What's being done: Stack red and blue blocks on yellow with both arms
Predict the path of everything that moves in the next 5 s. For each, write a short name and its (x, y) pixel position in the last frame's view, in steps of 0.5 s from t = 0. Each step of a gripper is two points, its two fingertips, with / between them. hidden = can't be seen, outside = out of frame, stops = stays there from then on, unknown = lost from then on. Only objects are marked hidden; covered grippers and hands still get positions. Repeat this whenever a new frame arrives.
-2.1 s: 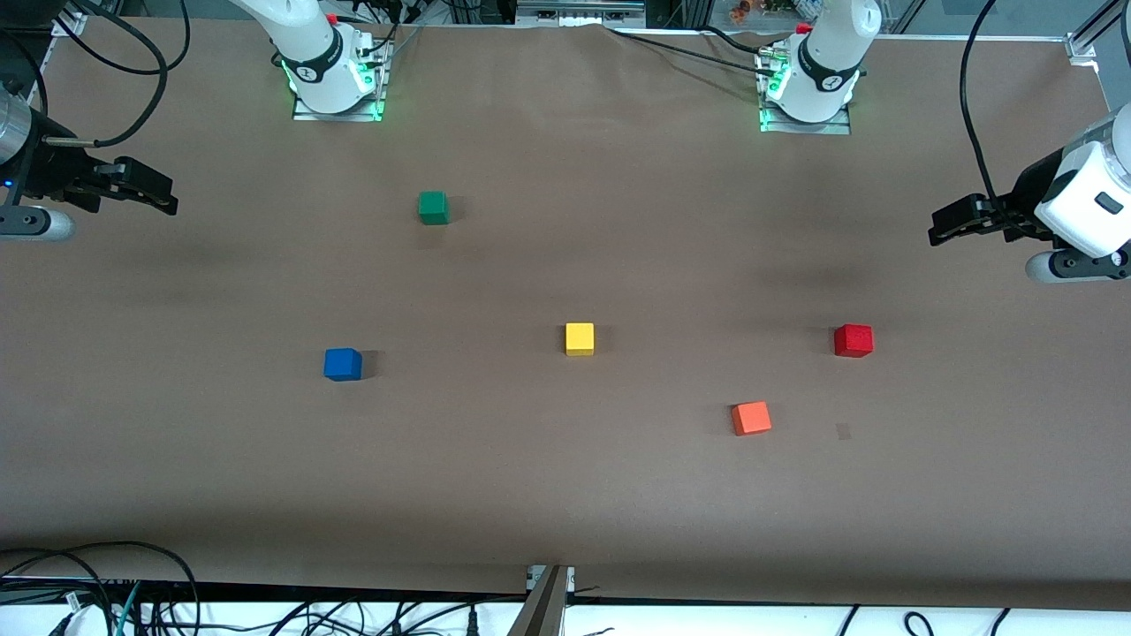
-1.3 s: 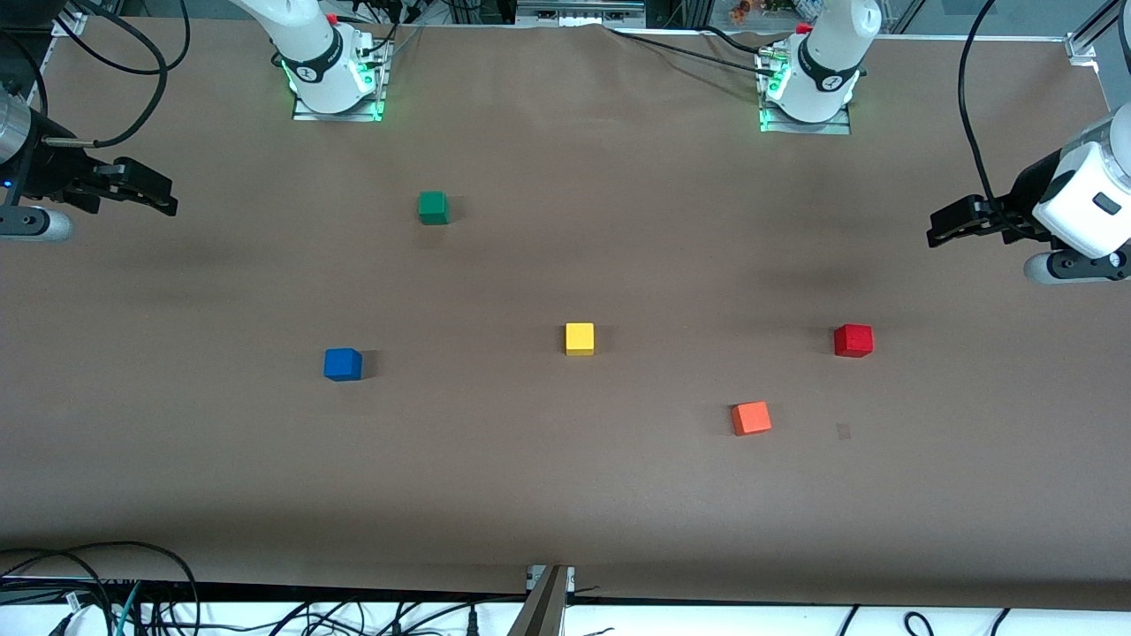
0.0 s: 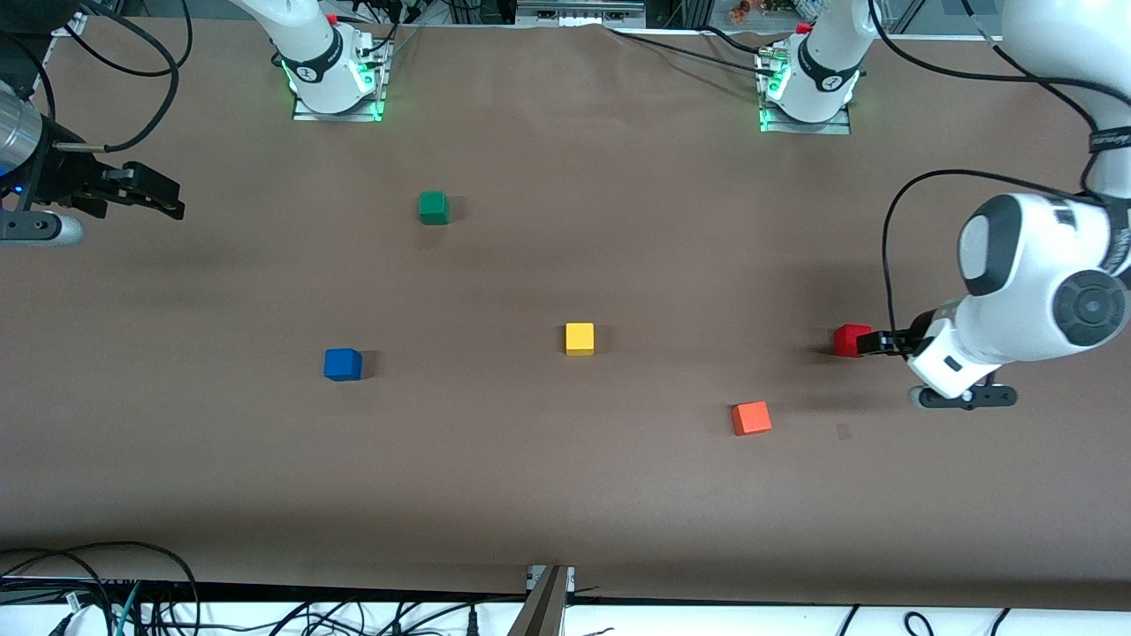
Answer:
red block: (854, 341) (854, 341) (854, 341) (854, 341) (854, 341) (783, 338) (698, 334) (613, 330) (591, 322) (585, 329) (581, 329)
robot's left gripper: (860, 350)/(915, 348) (837, 352)/(887, 354) (835, 344)/(883, 349) (839, 341)/(884, 348) (844, 343)/(872, 348) (815, 361)/(844, 367) (678, 340)/(709, 345) (594, 330)/(623, 334) (571, 317)/(599, 320) (566, 327)/(595, 329) (565, 331)/(594, 333)
robot's right gripper: (108, 212)/(178, 214) (158, 233)/(226, 229) (221, 300)/(280, 295) (271, 344)/(322, 341) (303, 359)/(351, 355) (314, 364)/(356, 361) (323, 365)/(350, 363) (312, 364)/(342, 361) stops

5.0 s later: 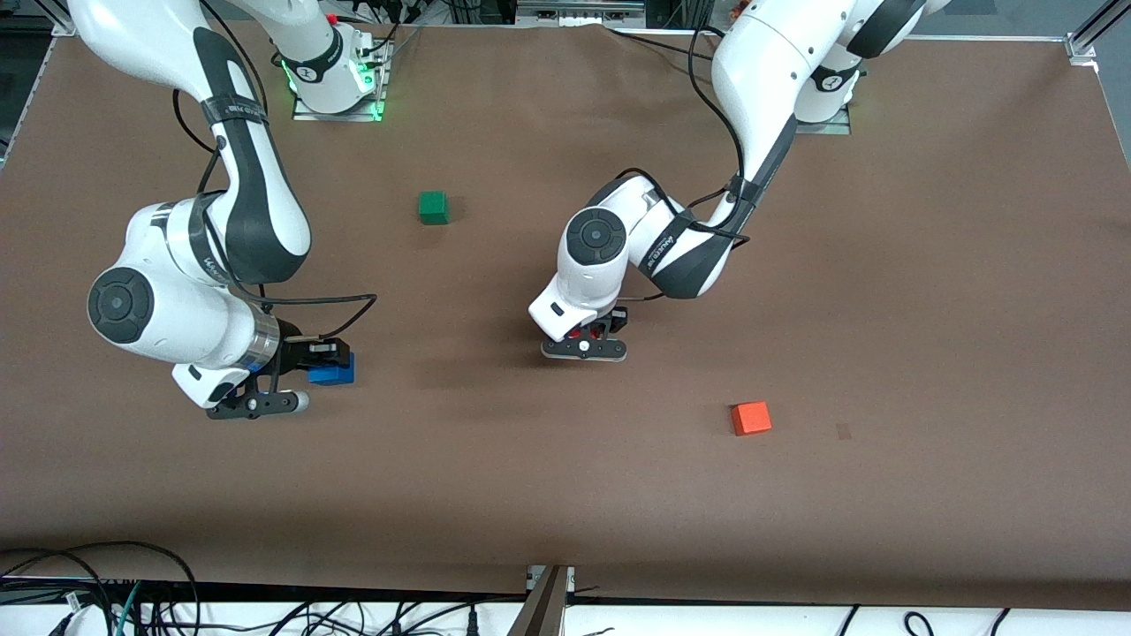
blue block: (330, 366) (330, 366) (330, 366) (330, 366) (330, 366) (367, 355) (435, 335) (531, 316) (575, 316) stops
robot's left gripper: (565, 331)/(594, 333) (566, 336)/(594, 337) (564, 333)/(592, 334) (563, 332)/(592, 333) (563, 333)/(597, 333) (582, 336)/(635, 333) (758, 364)/(822, 356) (940, 327)/(1013, 326) (952, 272)/(1022, 269) stops
robot's right gripper: (313, 366)/(343, 363) (314, 366)/(344, 363) (314, 366)/(344, 363) (314, 366)/(344, 363) (314, 366)/(344, 363) (317, 365)/(347, 363) (412, 337)/(443, 337) (514, 314)/(546, 313) (560, 322)/(590, 320) stops

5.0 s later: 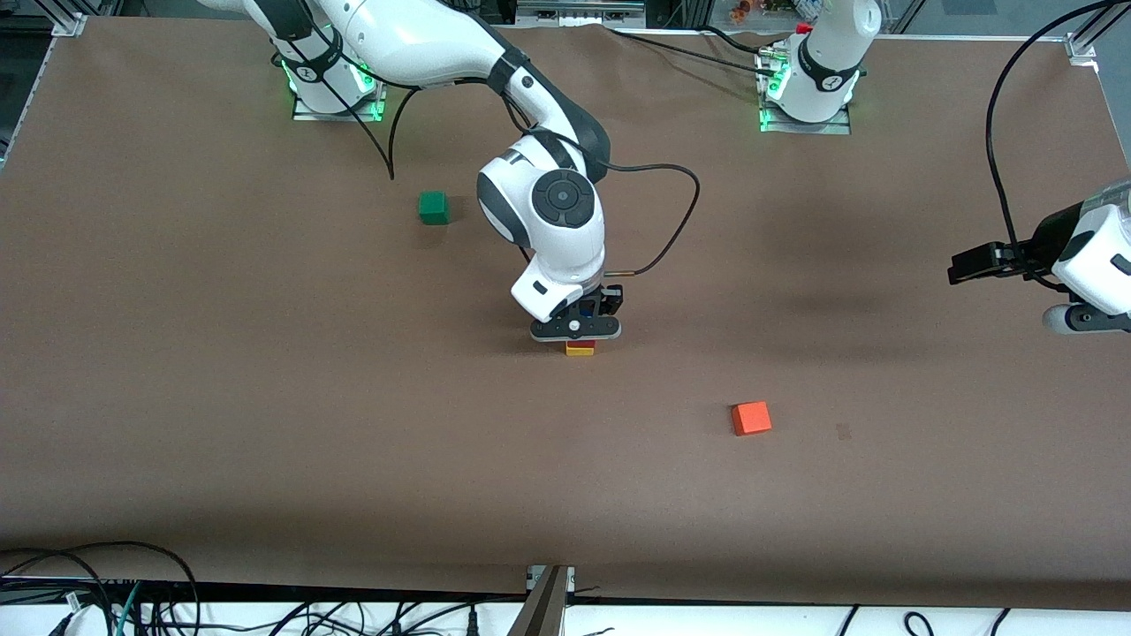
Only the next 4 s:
robot's right gripper: (564, 321)/(594, 320) (565, 320)/(595, 319) (566, 320)/(595, 319) (566, 320)/(596, 319) (554, 319)/(603, 319) (505, 319)/(563, 326) (316, 327)/(375, 348) (194, 259)/(252, 275) (133, 217)/(194, 226)

